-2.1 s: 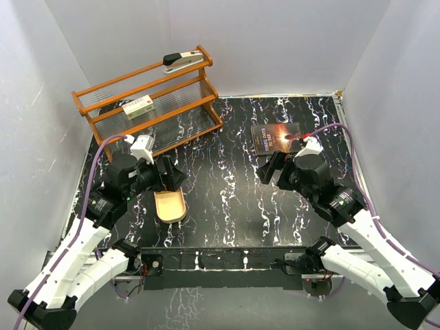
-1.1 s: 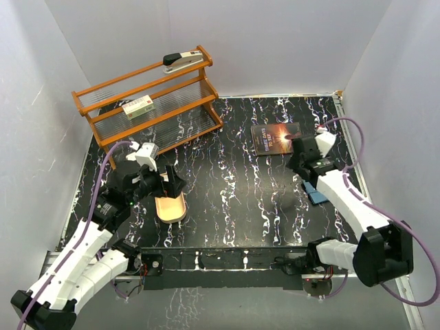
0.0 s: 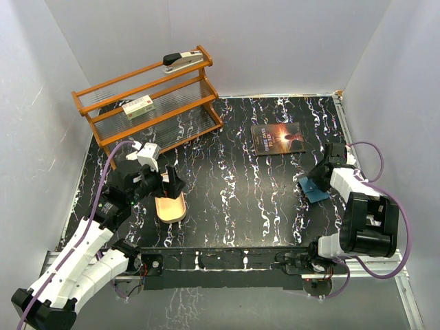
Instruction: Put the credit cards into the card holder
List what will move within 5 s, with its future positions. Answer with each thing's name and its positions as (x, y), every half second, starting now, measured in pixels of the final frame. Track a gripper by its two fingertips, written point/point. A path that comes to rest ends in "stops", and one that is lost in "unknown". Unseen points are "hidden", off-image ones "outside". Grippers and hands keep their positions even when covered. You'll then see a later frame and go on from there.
blue card holder: (314, 189) (290, 188) (258, 195) (253, 199) (252, 203) (249, 201) (247, 199) stops
robot's left gripper: (162, 177)/(185, 182) (162, 177)/(185, 182) (161, 177)/(184, 182) (158, 177)/(181, 181) (158, 177)/(181, 181) (158, 177)/(181, 181) (157, 177)/(181, 181) (158, 178)/(182, 181) (184, 184)/(202, 184) (183, 178)/(202, 179) (180, 180)/(199, 180)
robot's right gripper: (310, 179)/(316, 186) (285, 180)/(292, 185) (250, 189)/(258, 191) (244, 196)/(251, 196) (244, 195)/(252, 198) (246, 203)/(254, 206) (246, 202)/(251, 202) (245, 200)/(249, 200) (247, 191)/(250, 191) (246, 196)/(252, 196) (245, 201)/(252, 201)

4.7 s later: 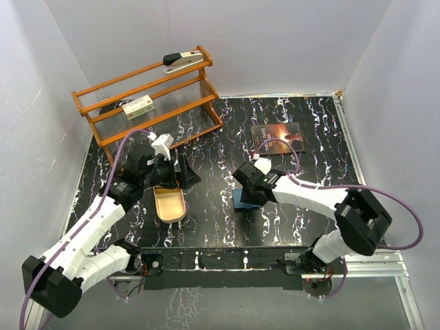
blue card holder: (247, 199) (243, 195) (239, 195) (226, 189) (218, 188) (216, 190) (213, 190) (211, 188) (209, 181) (207, 179) (206, 178)
robot's left gripper: (181, 177)/(200, 178) (178, 180)/(198, 181) (183, 183)/(200, 183) (197, 183)/(210, 181) (207, 183)/(214, 180) (212, 185)/(213, 184) (211, 190)/(212, 190) (207, 184)/(208, 184) (207, 177)/(208, 176) stops
robot's right gripper: (246, 200)/(253, 201) (245, 197)/(250, 197) (245, 196)/(249, 195) (230, 188)/(233, 186) (221, 190)/(224, 188) (219, 192)/(221, 190) (217, 199)/(218, 198) (215, 184)/(220, 183) (210, 186)/(216, 187) (208, 186)/(216, 189) (211, 184)/(214, 185)

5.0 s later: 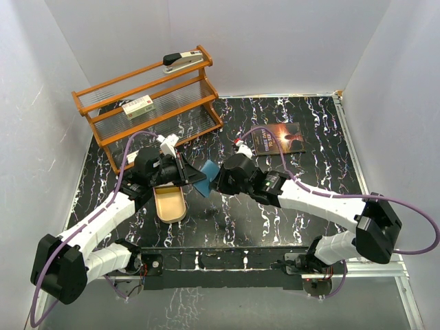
blue card holder: (206, 178) (211, 186) (208, 186) (208, 186) (209, 183) (208, 183) (207, 185) (208, 184) (211, 181) (214, 179) (215, 179)
robot's right gripper: (212, 184)/(214, 185) (228, 184)/(232, 185) (220, 185)/(228, 188) (221, 181)/(229, 184) (210, 177)/(218, 181) (209, 179)/(215, 183) (211, 184)/(216, 186) (213, 187)/(215, 188) (237, 200)/(239, 200) (226, 185)/(235, 189) (231, 188)/(233, 188)

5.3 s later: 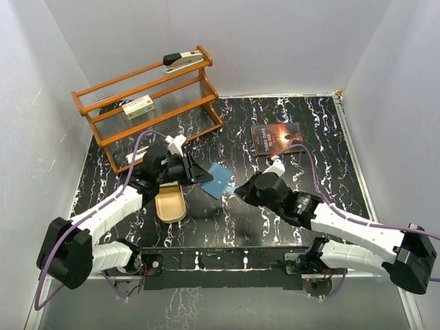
blue card holder: (217, 181) (229, 199) (225, 199) (221, 199) (217, 198) (219, 198) (222, 199) stops
robot's left gripper: (210, 177)/(213, 176) (200, 190)/(211, 187) (198, 190)/(210, 187) (197, 189)/(209, 187) (197, 189)/(208, 187) (200, 188)/(212, 185) (206, 192)/(218, 188) (209, 192)/(221, 188) (212, 192)/(223, 188) (214, 192)/(226, 188) (228, 193)/(233, 191)
robot's right gripper: (236, 190)/(238, 191) (239, 203)/(240, 203) (223, 194)/(225, 194) (222, 192)/(223, 192) (224, 189)/(226, 189) (245, 195)/(246, 195) (250, 196)/(252, 196) (253, 197)/(255, 197) (253, 198)/(255, 198) (253, 199)/(255, 199) (244, 189)/(249, 189)

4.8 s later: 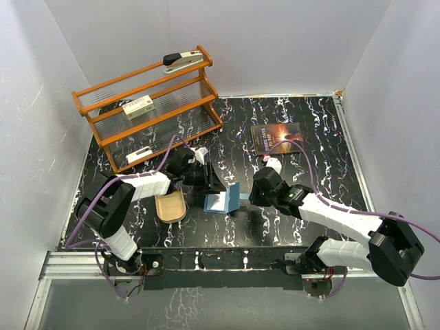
robot's left gripper: (220, 192)/(226, 190) (235, 194)/(240, 192) (227, 190)/(234, 188) (216, 192)/(226, 189) (217, 193)/(228, 190) (216, 194)/(228, 191) (219, 194)/(231, 190) (226, 192)/(236, 187) (228, 191)/(238, 186) (236, 190)/(246, 185) (238, 191)/(248, 186)
robot's right gripper: (250, 197)/(254, 197) (237, 190)/(242, 190) (236, 199)/(241, 200) (239, 203)/(244, 204) (240, 205)/(245, 205) (240, 205)/(245, 205) (240, 205)/(244, 205) (238, 204)/(243, 205) (241, 204)/(247, 205) (240, 200)/(249, 201) (235, 200)/(242, 200)

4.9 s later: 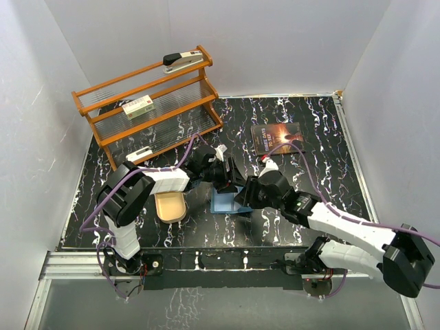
robot's left gripper: (239, 191)/(248, 185) (237, 191)/(248, 186) (232, 189)/(244, 184) (240, 188)/(251, 182) (224, 190)/(238, 186) (221, 191)/(236, 187) (223, 194)/(238, 189) (227, 195)/(241, 188) (218, 192)/(235, 187) stops
robot's right gripper: (235, 198)/(242, 199) (239, 198)/(245, 199) (238, 200)/(245, 200) (235, 201)/(244, 202) (241, 200)/(244, 201) (241, 200)/(244, 201) (244, 203)/(247, 203) (247, 206)/(250, 207) stops

